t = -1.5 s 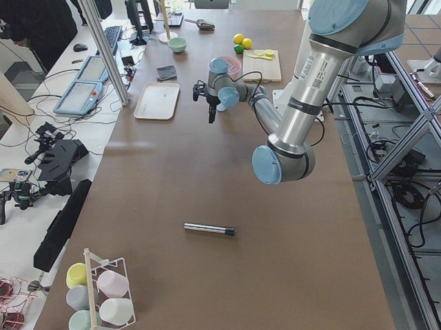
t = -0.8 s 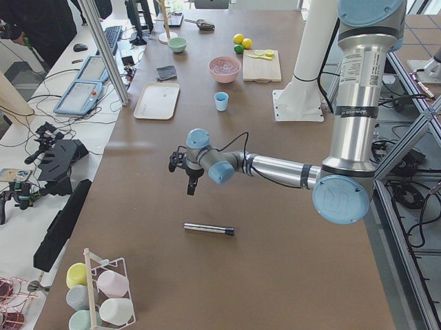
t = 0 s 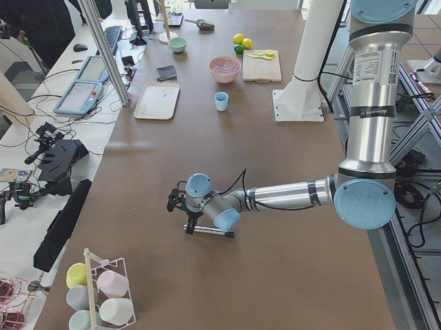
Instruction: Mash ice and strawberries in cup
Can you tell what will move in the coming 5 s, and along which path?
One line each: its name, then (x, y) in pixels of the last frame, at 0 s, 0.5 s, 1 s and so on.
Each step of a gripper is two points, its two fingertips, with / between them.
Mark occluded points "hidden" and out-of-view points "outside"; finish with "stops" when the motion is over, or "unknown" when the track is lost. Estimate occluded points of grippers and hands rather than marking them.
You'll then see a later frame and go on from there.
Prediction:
steel muddler with black tip: (209, 229) (209, 229) (209, 228) (209, 228) (209, 227) (209, 227) (209, 227) (203, 211) (193, 184) (183, 156) (180, 127)
robot's left gripper: (191, 230)/(196, 211) (193, 234)/(197, 219) (195, 229)/(196, 224) (194, 227)/(195, 222) (194, 230)/(197, 217) (195, 234)/(199, 216) (197, 232)/(201, 217) (199, 226)/(200, 220) (195, 212)/(197, 206) (176, 167)/(179, 162) (164, 115)/(168, 110)

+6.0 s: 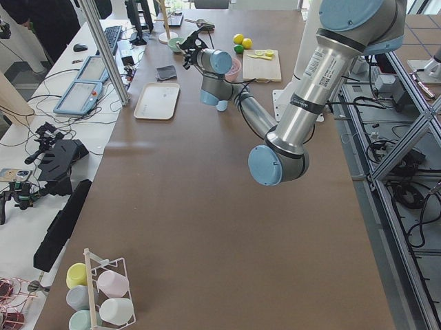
steel muddler with black tip: (192, 61) (195, 57) (198, 53) (201, 61) (206, 70) (211, 77) (215, 84) (215, 84) (215, 84) (215, 82) (214, 79)
robot's left gripper: (184, 57)/(188, 53) (191, 55)/(195, 51) (192, 48)/(196, 45) (196, 55)/(200, 52) (203, 67)/(208, 65) (207, 73)/(211, 71) (211, 77)/(215, 75) (209, 68)/(213, 66) (207, 73)/(212, 70) stops

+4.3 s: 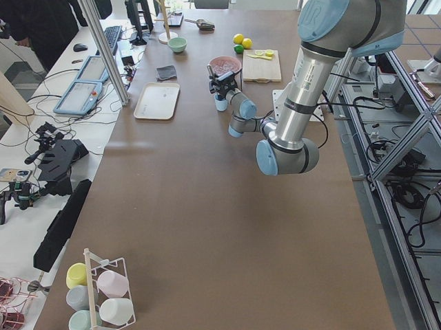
steel muddler with black tip: (215, 84) (214, 79) (215, 81) (214, 79) (210, 66) (194, 80) (191, 127) (197, 181) (202, 221) (203, 227) (204, 232)
robot's left gripper: (210, 77)/(214, 74) (210, 72)/(215, 70) (210, 77)/(214, 75) (210, 74)/(215, 72) (204, 59)/(208, 56) (184, 70)/(187, 66) (182, 128)/(183, 123) (188, 191)/(188, 185) (192, 228)/(193, 222) (193, 235)/(194, 229) (190, 229)/(194, 212)

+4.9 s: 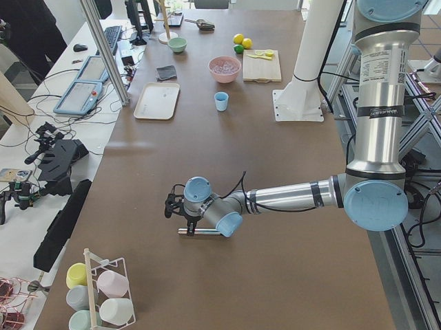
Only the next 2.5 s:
robot's left gripper: (191, 231)/(193, 218) (179, 219)/(186, 198) (189, 215)/(195, 191) (191, 228)/(198, 204) (190, 231)/(196, 207) (185, 230)/(191, 206)

